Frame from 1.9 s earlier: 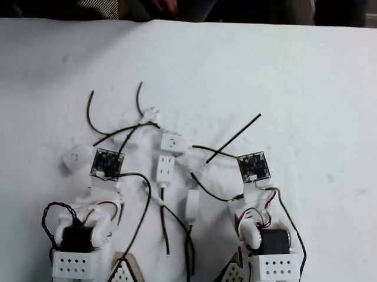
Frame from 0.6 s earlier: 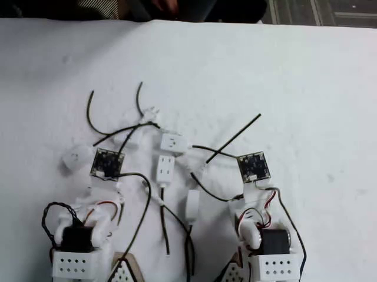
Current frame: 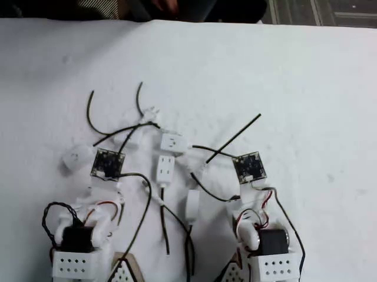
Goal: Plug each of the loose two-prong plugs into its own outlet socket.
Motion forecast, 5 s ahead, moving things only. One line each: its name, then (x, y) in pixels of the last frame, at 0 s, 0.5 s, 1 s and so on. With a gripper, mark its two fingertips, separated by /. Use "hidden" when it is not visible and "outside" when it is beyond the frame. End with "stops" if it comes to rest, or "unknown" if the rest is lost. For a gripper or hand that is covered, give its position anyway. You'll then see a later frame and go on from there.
left gripper: (106, 194)/(112, 196) (97, 189)/(103, 191) (91, 181)/(98, 184) (91, 160)/(98, 163) (92, 169)/(101, 173) (73, 161)/(84, 164) (61, 165)/(73, 166) (63, 170)/(74, 171) (64, 171)/(74, 172) stops
right gripper: (237, 199)/(244, 197) (237, 199)/(243, 197) (246, 195)/(253, 193) (244, 192)/(252, 189) (247, 178)/(254, 174) (219, 181)/(226, 175) (174, 198)/(183, 188) (153, 204)/(163, 190) (151, 202)/(162, 188) (152, 201)/(161, 191) (154, 197)/(160, 191)

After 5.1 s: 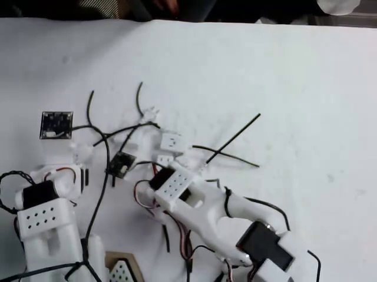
white plug with curved black cord: (162, 201) (188, 176) (237, 152) (273, 150) (277, 156) (282, 162) (285, 166) hidden (286, 179) (285, 180) (278, 180)
right gripper: (154, 197)/(160, 192) (181, 171)/(187, 166) (231, 143)/(238, 139) (270, 140)/(278, 138) (274, 145)/(282, 143) (278, 151)/(285, 148) (279, 158)/(286, 154) (276, 163)/(283, 158) (282, 170)/(289, 161) (283, 176)/(288, 157) (275, 179)/(279, 152)

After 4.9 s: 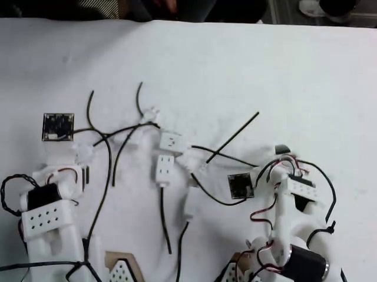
white plug with curved black cord: (281, 181) (265, 174) (258, 162) (264, 161) (249, 153) (207, 138) (174, 142) (215, 122) (232, 122) (237, 129) (237, 129)
left gripper: (66, 173)/(77, 175) (66, 174)/(77, 175) (67, 174)/(77, 175) (70, 173)/(80, 175) (71, 173)/(81, 175) (71, 173)/(81, 175) (71, 173)/(81, 175) (89, 174)/(111, 178) (115, 170)/(139, 177) (143, 166)/(165, 174) (149, 169)/(167, 178)
right gripper: (277, 179)/(281, 150) (270, 178)/(272, 163) (268, 174)/(271, 167) (269, 173)/(273, 167) (253, 165)/(259, 159) (213, 150)/(218, 145) (181, 155)/(187, 149) (212, 133)/(220, 129) (226, 133)/(234, 130) (232, 142)/(240, 139) (232, 142)/(240, 139)

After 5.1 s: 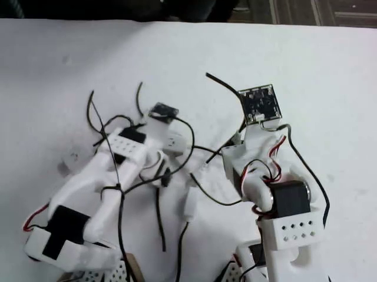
white plug with curved black cord: (237, 129) (237, 130) (237, 130) (226, 134) (196, 142) (168, 147) (155, 150) stops
white outlet socket with black cord: (161, 176) (150, 169) (147, 171) stops
left gripper: (150, 170)/(167, 179) (140, 164)/(153, 177) (121, 156)/(137, 170) (95, 157)/(115, 169) (72, 168)/(95, 174) (70, 170)/(92, 175) stops
right gripper: (232, 142)/(240, 139) (232, 143)/(241, 140) (232, 143)/(241, 140) (220, 146)/(229, 143) (191, 153)/(199, 149) (163, 157)/(170, 151) (150, 159)/(157, 153) stops

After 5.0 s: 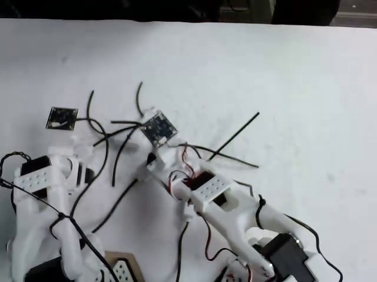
white plug with curved black cord: (155, 148) (160, 155) (164, 160) (164, 157) (165, 155) (166, 156) (182, 130) (209, 87) (225, 64) (223, 68) (223, 71)
white outlet socket with black cord: (145, 172) (148, 173) (150, 173) (151, 174) (152, 175) (153, 176) (166, 148) (186, 101) (200, 76) (204, 83) (207, 87)
right gripper: (151, 158)/(158, 152) (154, 164)/(161, 158) (157, 168)/(164, 163) (159, 167)/(166, 161) (161, 166)/(167, 161) (162, 167)/(169, 162) (178, 141)/(185, 137) (203, 97)/(211, 95) (210, 80)/(221, 78) (191, 105)/(207, 98) (178, 130)/(197, 119)

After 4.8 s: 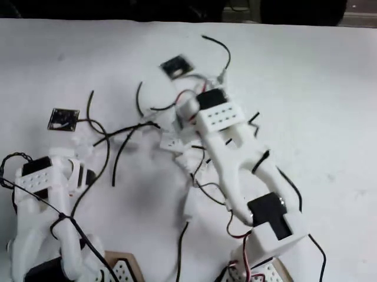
white outlet socket with black cord: (181, 145) (181, 145) (184, 144) (187, 141) (190, 141) (183, 153) (183, 152) (188, 164) (170, 167) (156, 169) (156, 169)
white plug with straight black cord: (207, 163) (207, 163) (208, 164) (209, 164) (218, 179) (222, 186) stops
left gripper: (72, 172)/(93, 177) (73, 173)/(94, 178) (73, 173)/(94, 178) (73, 173)/(94, 178) (73, 173)/(94, 178) (73, 173)/(94, 178) (73, 173)/(94, 178) (73, 173)/(94, 178) (73, 173)/(94, 178) (73, 173)/(94, 178) (82, 169)/(103, 175)
right gripper: (180, 120)/(199, 110) (176, 144)/(193, 131) (175, 148)/(187, 136) (177, 142)/(189, 131) (181, 140)/(195, 133) (173, 152)/(188, 146) (171, 150)/(188, 144) (177, 163)/(194, 157) (162, 171)/(178, 163) (149, 177)/(165, 167) (172, 159)/(189, 150)

